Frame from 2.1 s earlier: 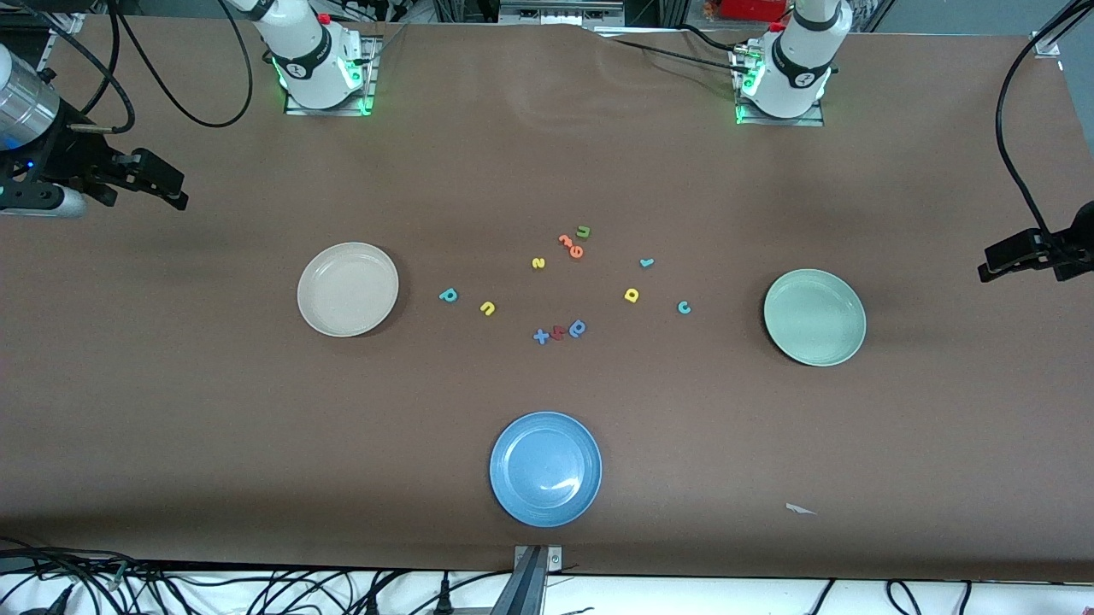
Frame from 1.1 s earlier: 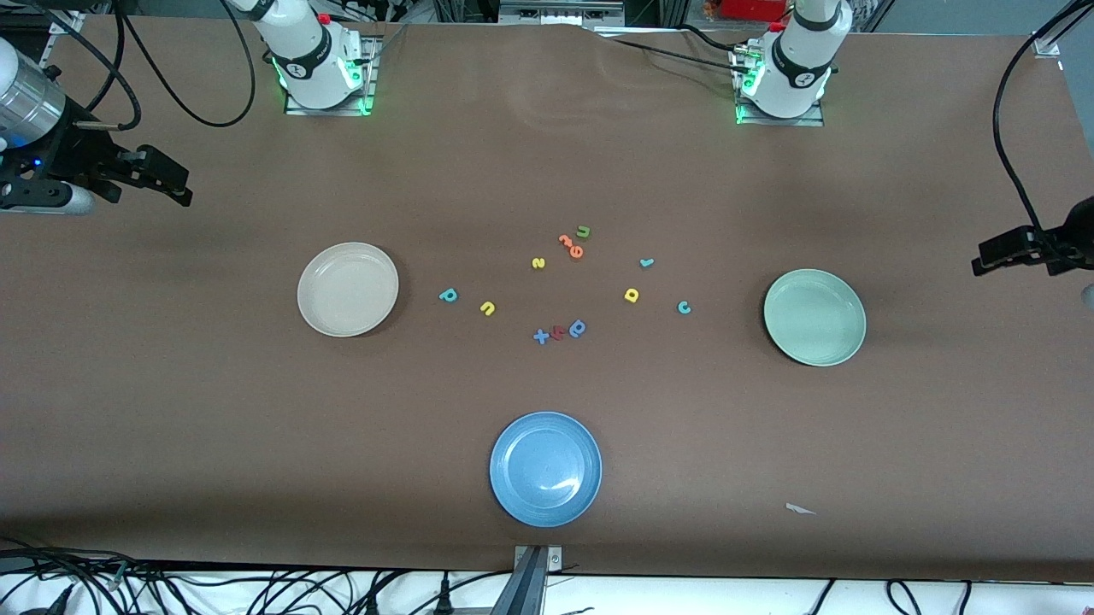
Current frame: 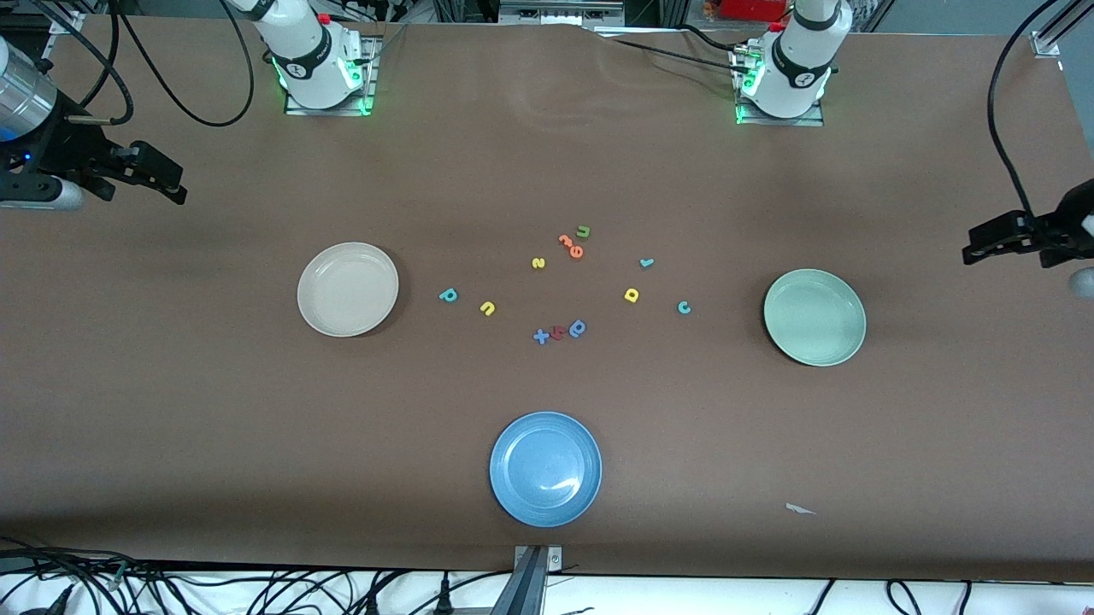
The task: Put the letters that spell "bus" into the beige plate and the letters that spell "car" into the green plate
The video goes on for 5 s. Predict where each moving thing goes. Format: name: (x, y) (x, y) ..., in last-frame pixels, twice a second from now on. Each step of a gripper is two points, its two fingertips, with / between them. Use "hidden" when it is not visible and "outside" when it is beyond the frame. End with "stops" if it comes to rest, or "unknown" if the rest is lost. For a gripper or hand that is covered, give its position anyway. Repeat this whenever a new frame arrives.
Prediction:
robot's left gripper: (963, 258)/(1035, 261) (939, 259)/(1010, 264) (936, 262)/(1007, 267) (932, 261)/(1002, 267) (925, 265)/(994, 271) (923, 266)/(992, 272) (922, 265)/(991, 271) (922, 263)/(990, 269) (893, 266)/(955, 266) (840, 298)/(891, 278) (759, 333)/(801, 305)
robot's right gripper: (123, 203)/(187, 206) (123, 203)/(187, 206) (123, 203)/(187, 206) (123, 203)/(187, 206) (123, 203)/(187, 206) (124, 202)/(187, 205) (132, 204)/(195, 206) (245, 250)/(303, 244) (372, 272)/(423, 267) (442, 291)/(480, 284) (469, 313)/(497, 303)

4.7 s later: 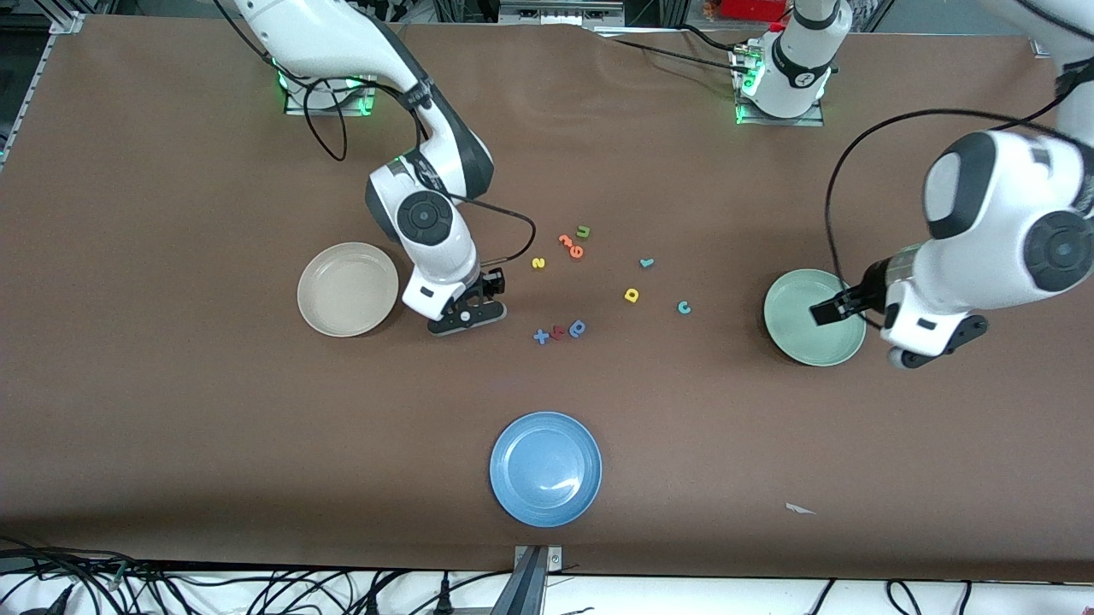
robot's left gripper: (815, 311)/(863, 287) (733, 343)/(772, 315) (679, 321)/(713, 296) (679, 310)/(703, 293) (677, 311)/(698, 297) (678, 313)/(697, 300) (677, 315)/(695, 303) (675, 316)/(692, 305) (675, 314)/(687, 306) (678, 314)/(686, 308) (744, 306)/(755, 300)
robot's right gripper: (456, 308)/(489, 299) (476, 310)/(502, 301) (479, 315)/(501, 305) (487, 313)/(499, 308) (464, 309)/(476, 303) (383, 302)/(395, 296) (351, 297)/(367, 289) (369, 284)/(413, 272) (431, 249)/(474, 260) (487, 239)/(513, 270) (522, 248)/(538, 280)

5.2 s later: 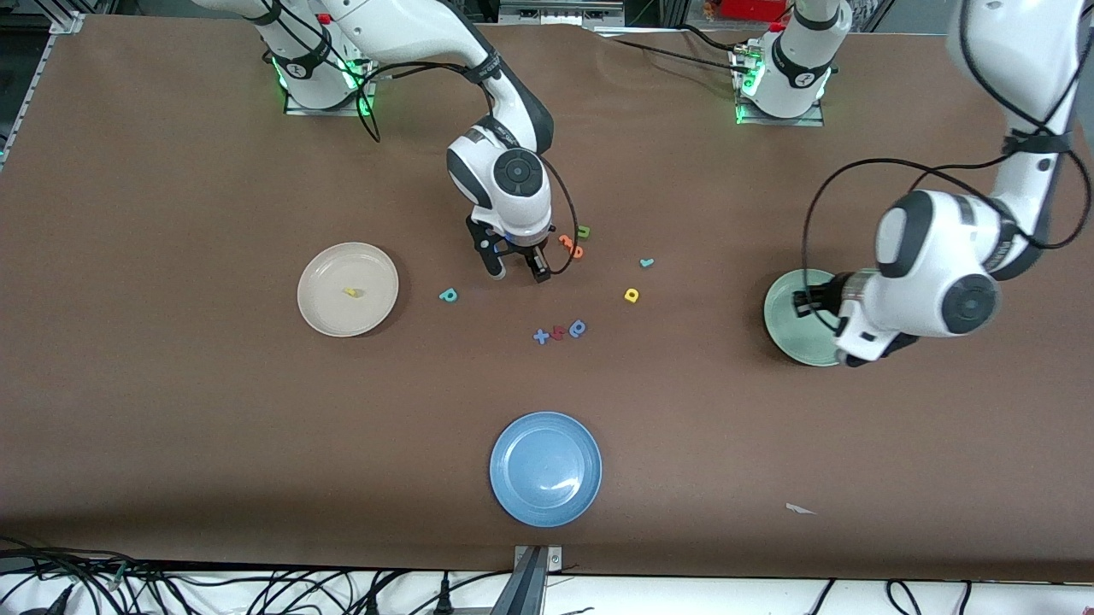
yellow letter s: (538, 263) (538, 263) (537, 263) (537, 263) (487, 274) (419, 280) (347, 289) (361, 306) hidden (361, 306) (361, 306)
robot's left gripper: (799, 296)/(810, 291) (848, 300)/(859, 296) (837, 309)/(852, 304) (794, 311)/(835, 297) (697, 299)/(736, 280) (651, 270)/(688, 250) (630, 261)/(664, 243) (636, 265)/(668, 248) (638, 274)/(670, 256) (637, 274)/(665, 258) (639, 273)/(658, 261)
robot's right gripper: (525, 247)/(539, 276) (530, 247)/(542, 272) (538, 254)/(544, 268) (541, 260)/(546, 269) (496, 268)/(503, 277) (420, 274)/(428, 281) (368, 283)/(377, 289) (344, 280)/(370, 296) (387, 262)/(419, 287) (432, 269)/(459, 294) (448, 287)/(472, 309)

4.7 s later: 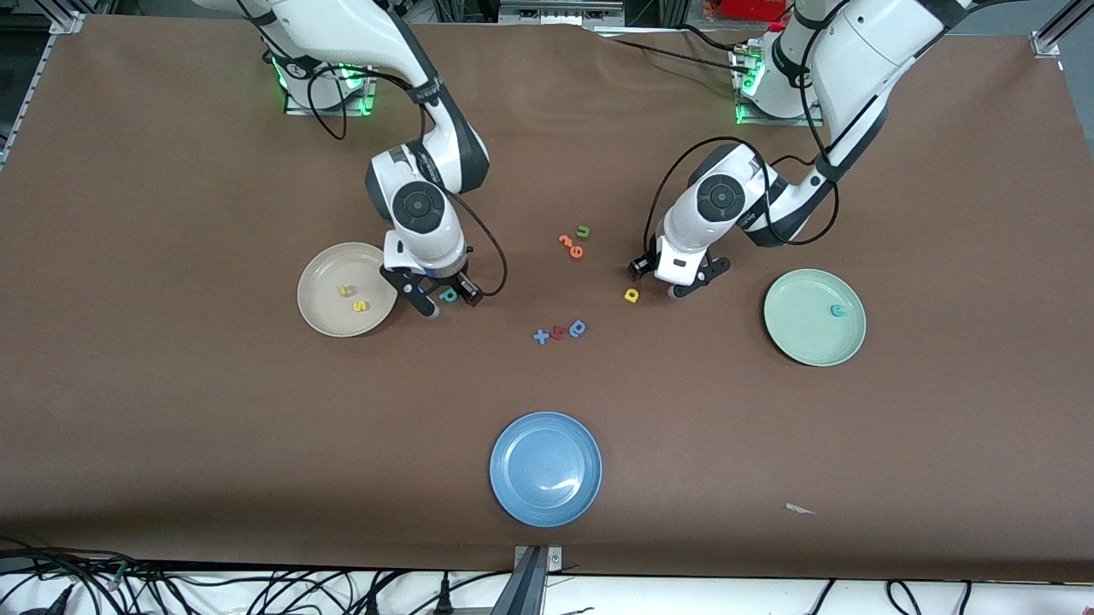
teal letter b: (448, 296) (448, 296) hidden hidden hidden hidden hidden (337, 319) stops
robot's left gripper: (639, 273)/(662, 260) (639, 273)/(657, 261) (641, 271)/(651, 265) (654, 285)/(664, 278) (755, 315)/(766, 307) (823, 322)/(837, 313) (780, 330)/(816, 308) (667, 318)/(701, 292) (623, 314)/(655, 287) (619, 310)/(647, 286) (626, 306)/(636, 298)
robot's right gripper: (445, 277)/(470, 300) (448, 288)/(470, 309) (446, 293)/(464, 310) (451, 298)/(460, 306) (396, 292)/(408, 300) (341, 291)/(354, 296) (323, 283)/(352, 296) (320, 282)/(363, 300) (308, 275)/(361, 285) (229, 277)/(290, 278) (165, 253)/(227, 254)

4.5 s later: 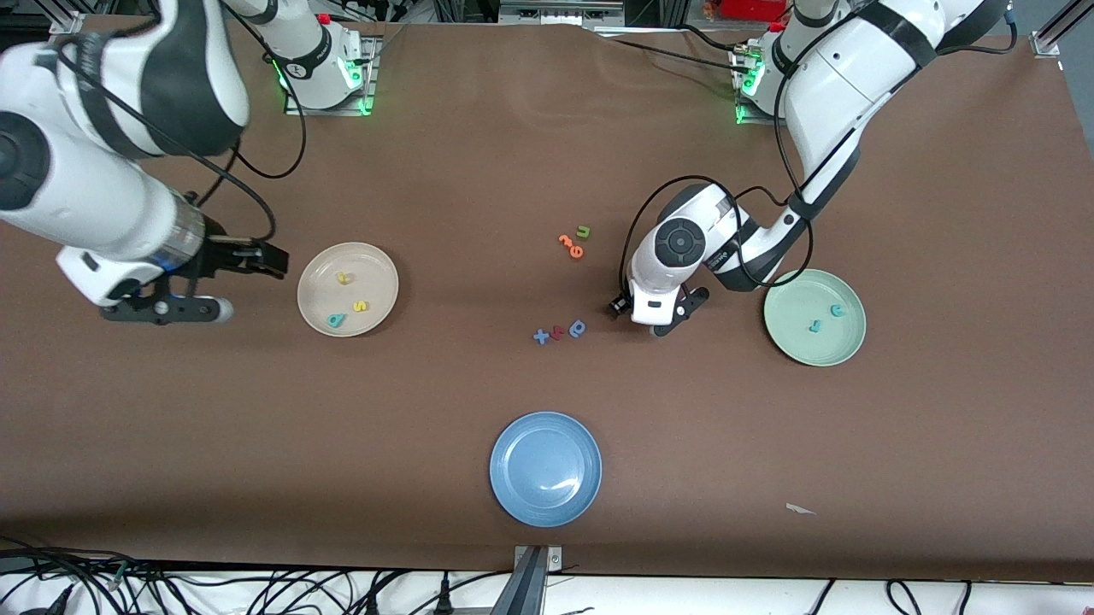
yellow letter a: hidden hidden hidden (799, 322) (811, 305) stops
robot's left gripper: (620, 309)/(647, 287) (626, 306)/(636, 298) (678, 334)/(687, 326) (806, 326)/(818, 319) (811, 313)/(829, 303) (857, 331)/(903, 307) (940, 297)/(997, 276) (968, 267)/(1034, 255) (955, 280)/(1016, 265) (939, 290)/(1000, 283) (955, 278)/(1020, 274)
robot's right gripper: (224, 276)/(285, 277) (161, 250)/(224, 251) (131, 207)/(196, 210) (135, 209)/(199, 212) stops

